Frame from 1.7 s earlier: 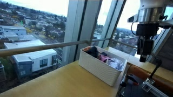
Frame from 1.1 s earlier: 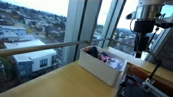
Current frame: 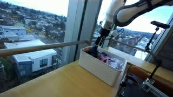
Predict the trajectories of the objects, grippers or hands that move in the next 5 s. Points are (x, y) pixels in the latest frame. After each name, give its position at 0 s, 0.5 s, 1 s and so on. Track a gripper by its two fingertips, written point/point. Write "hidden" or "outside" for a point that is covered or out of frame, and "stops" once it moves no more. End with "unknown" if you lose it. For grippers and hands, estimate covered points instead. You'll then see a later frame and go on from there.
white plastic basket: (103, 65) (103, 65) (104, 66) (105, 67) (106, 68) stops
dark navy garment: (95, 53) (97, 55) (98, 55) (99, 54) (100, 53) (99, 39) (88, 21) (71, 26) (74, 60) (79, 84) (76, 89)
peach printed shirt: (87, 50) (89, 52) (91, 51) (94, 51) (97, 50) (94, 40) (81, 33) (63, 46) (67, 61) (71, 73) (70, 84)
pink cloth: (104, 59) (104, 59) (106, 60) (108, 61) (110, 63) stops
lavender checkered garment: (116, 64) (116, 64) (117, 65) (119, 66) (121, 67) stops
long cream towel: hidden hidden hidden hidden (105, 59) (102, 58) (100, 60) stops
gripper: (100, 46)/(96, 48) (97, 52)/(93, 55) (97, 63)/(93, 66) (98, 63)/(97, 64) (104, 57)/(103, 57) (103, 38)/(103, 38) (97, 9)/(97, 9) (82, 16)/(82, 16) (82, 50)/(82, 50) (89, 58)/(85, 63) (101, 46)/(96, 50)

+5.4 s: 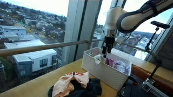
pink cloth: (110, 63) (110, 64) (110, 64) (107, 61) (105, 57) (97, 40) (81, 23) (74, 36) (71, 56) (68, 73) (66, 81)
lavender checkered garment: (121, 67) (121, 68) (121, 69) (120, 67) (119, 64) (114, 48) (117, 29) (112, 43) (105, 61) (101, 76) (99, 82)
long cream towel: (100, 60) (100, 60) (101, 60) (102, 60) (104, 60) (98, 49) (88, 42) (80, 60) (77, 75) (76, 85) (76, 89)
gripper: (109, 53)/(105, 57) (116, 65)/(112, 70) (116, 71)/(113, 76) (114, 71)/(113, 73) (110, 61)/(110, 61) (106, 39)/(106, 39) (100, 13)/(100, 13) (91, 23)/(91, 23) (90, 39)/(88, 40) (96, 36)/(91, 37) (102, 43)/(98, 45)

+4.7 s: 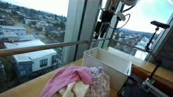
cream knitted towel: hidden hidden hidden hidden hidden (99, 60) (96, 51) (89, 34) (81, 36) (80, 54) (80, 71)
gripper: (101, 38)/(96, 39) (102, 49)/(98, 52) (100, 59)/(96, 62) (98, 67)/(95, 71) (98, 68)/(96, 70) (98, 66)/(98, 66) (96, 50)/(96, 50) (93, 29)/(93, 29) (87, 21)/(87, 21) (86, 45)/(86, 45) (89, 52)/(87, 54)

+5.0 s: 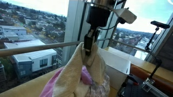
cream knitted towel: (80, 71) (78, 82) stops
gripper: (89, 52)/(87, 54) (100, 38)/(96, 42) (102, 44)/(98, 48) (97, 49)/(93, 53) (96, 52)/(93, 56) (95, 53)/(91, 57) (94, 54)/(91, 58) (95, 55)/(92, 59) (95, 52)/(91, 56) (96, 57)/(93, 61) (95, 56)/(91, 60)

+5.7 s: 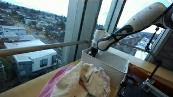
small gray sock: hidden hidden hidden hidden (90, 42) (91, 48) (94, 62) (92, 64) (91, 66) (90, 68) (90, 68)
gripper: (94, 57)/(90, 61) (91, 59)/(89, 61) (91, 61)/(91, 61) (90, 53)/(90, 53) (88, 34)/(87, 34) (91, 43)/(90, 44) (91, 62)/(90, 63) (90, 64)/(88, 68) (92, 54)/(88, 62) (96, 45)/(92, 53) (95, 53)/(92, 62)

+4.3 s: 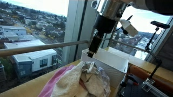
pink cloth: (66, 81) (66, 81) (66, 81) (66, 82) (66, 82) (70, 71) (76, 53) (83, 35) (92, 30) (102, 25) (108, 23)
lavender checkered garment: (99, 82) (99, 82) (99, 82) (100, 84) (100, 84) (101, 73) (104, 55) (106, 38) (112, 33) (117, 29) (120, 27)
long cream towel: hidden hidden hidden hidden hidden hidden hidden (87, 50) (94, 45) (102, 39) (106, 36)
cream knitted towel: (78, 82) (78, 82) (78, 82) (78, 85) (80, 85) (85, 68) (92, 40) (99, 13) (107, 9) (115, 6) (120, 5)
small gray sock: (90, 67) (90, 68) (90, 69) (92, 77) (94, 78) (99, 59) (108, 31) (116, 3) (122, 4) (128, 6) (132, 8)
gripper: (94, 47)/(90, 56) (97, 48)/(93, 57) (92, 61)/(88, 70) (89, 80)/(86, 90) (89, 81)/(86, 89) (90, 67)/(90, 68) (96, 37)/(95, 37) (107, 6)/(106, 5) outside outside outside

